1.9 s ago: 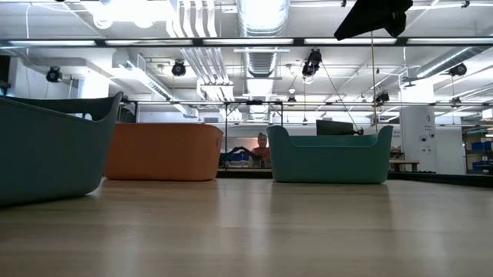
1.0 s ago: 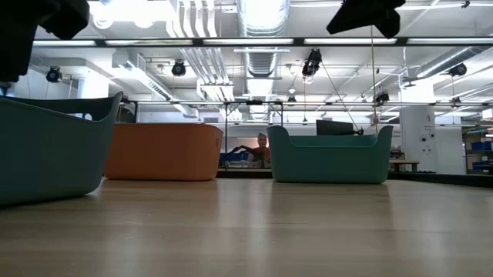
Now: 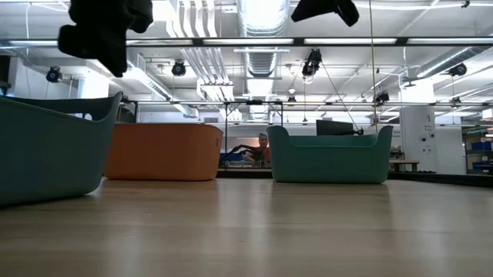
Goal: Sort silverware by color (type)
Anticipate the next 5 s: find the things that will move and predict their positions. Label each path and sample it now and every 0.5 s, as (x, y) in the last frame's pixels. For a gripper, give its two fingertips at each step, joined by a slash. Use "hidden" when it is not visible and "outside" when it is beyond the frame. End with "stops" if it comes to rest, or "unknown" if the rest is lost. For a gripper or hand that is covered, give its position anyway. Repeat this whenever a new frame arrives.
robot's left gripper: (119, 77)/(121, 74) (151, 79)/(153, 77) (182, 93)/(183, 92) (182, 117)/(182, 116) (168, 137)/(169, 136) (168, 146)/(171, 144) (170, 143)/(175, 140) (175, 124)/(180, 120) (178, 83)/(184, 76) (162, 83)/(164, 78) (160, 87)/(162, 82)
robot's right gripper: (294, 20)/(294, 20) (297, 42)/(297, 42) (298, 62)/(298, 62) (306, 76)/(306, 76) (305, 70)/(305, 70) (305, 63)/(305, 63) (306, 64)/(306, 64) (303, 63)/(303, 63) (276, 65)/(276, 65) (280, 67)/(280, 67) (280, 66)/(280, 66)

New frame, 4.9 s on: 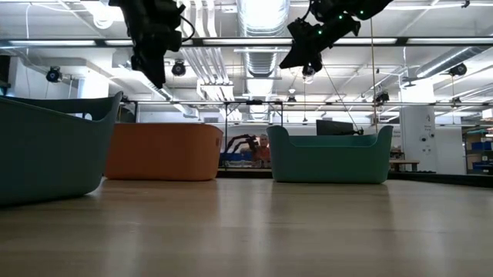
robot's left gripper: (160, 87)/(163, 82) (162, 88)/(165, 84) (177, 94)/(182, 90) (160, 126)/(170, 123) (166, 139)/(170, 138) (173, 146)/(176, 144) (173, 149)/(177, 146) (172, 150)/(179, 148) (166, 151)/(176, 150) (181, 119)/(188, 115) (183, 93)/(190, 85)
robot's right gripper: (280, 66)/(280, 66) (281, 66)/(281, 66) (284, 64)/(284, 64) (285, 61)/(285, 61) (285, 61)/(285, 61) (286, 58)/(286, 58) (286, 58)/(286, 58) (286, 58)/(286, 58) (286, 58)/(286, 58) (285, 60)/(285, 60) (278, 72)/(278, 72)

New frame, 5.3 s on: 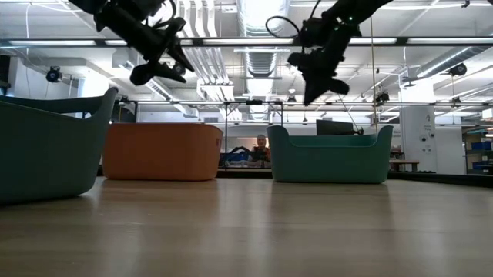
robot's right gripper: (303, 103)/(303, 103) (323, 120)/(323, 120) (318, 150)/(318, 150) (318, 160)/(318, 160) (316, 164)/(316, 164) (318, 172)/(318, 172) (319, 176)/(319, 176) (315, 168)/(315, 168) (311, 170)/(311, 170) (316, 172)/(316, 172) (311, 151)/(311, 151)

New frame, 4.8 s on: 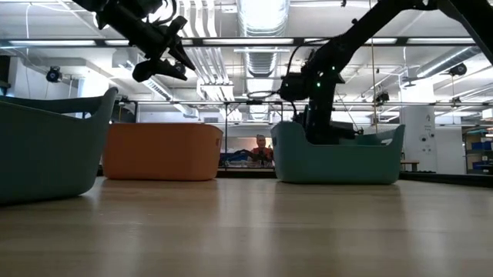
robot's left gripper: (187, 78)/(193, 70) (174, 105)/(180, 100) (167, 132)/(168, 132) (169, 135)/(169, 135) (176, 144)/(176, 144) (178, 147)/(178, 147) (185, 115)/(185, 115) (179, 131)/(179, 131) (171, 141)/(171, 141) (167, 143)/(172, 142) (166, 143)/(171, 142)
robot's right gripper: (313, 164)/(313, 164) (303, 130)/(303, 130) (303, 125)/(303, 125) (303, 124)/(303, 124) (307, 123)/(307, 123) stops

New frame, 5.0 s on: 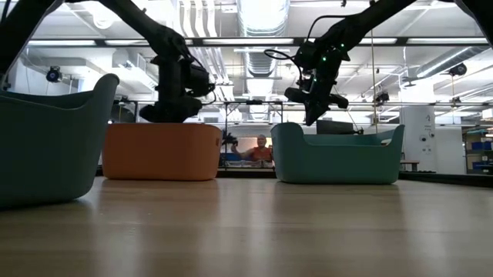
robot's left gripper: (166, 143)/(171, 142) (177, 106)/(180, 103) (190, 75)/(192, 72) (175, 59)/(178, 56) (172, 42)/(175, 38) (163, 63)/(166, 60) (165, 120)/(168, 118) (174, 135)/(179, 133) (169, 149)/(174, 148) (176, 135)/(180, 133) (177, 117)/(178, 116)
robot's right gripper: (308, 123)/(308, 123) (300, 117)/(300, 117) (272, 92)/(272, 92) (251, 82)/(251, 82) (217, 95)/(217, 95) (207, 123)/(207, 123) (216, 107)/(216, 107) (231, 97)/(231, 97) stops

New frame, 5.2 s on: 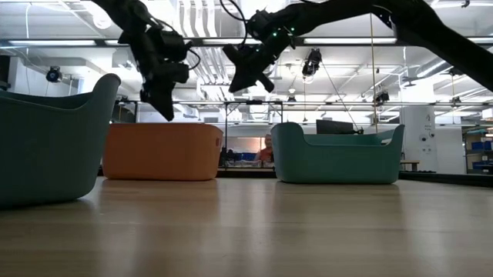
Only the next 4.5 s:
robot's left gripper: (170, 119)/(172, 117) (168, 106)/(170, 104) (173, 103)/(175, 101) (171, 123)/(175, 121) (167, 138)/(171, 136) (165, 145)/(170, 144) (165, 143)/(169, 141) (166, 131)/(171, 129) (167, 139)/(171, 136) (176, 132)/(180, 129)

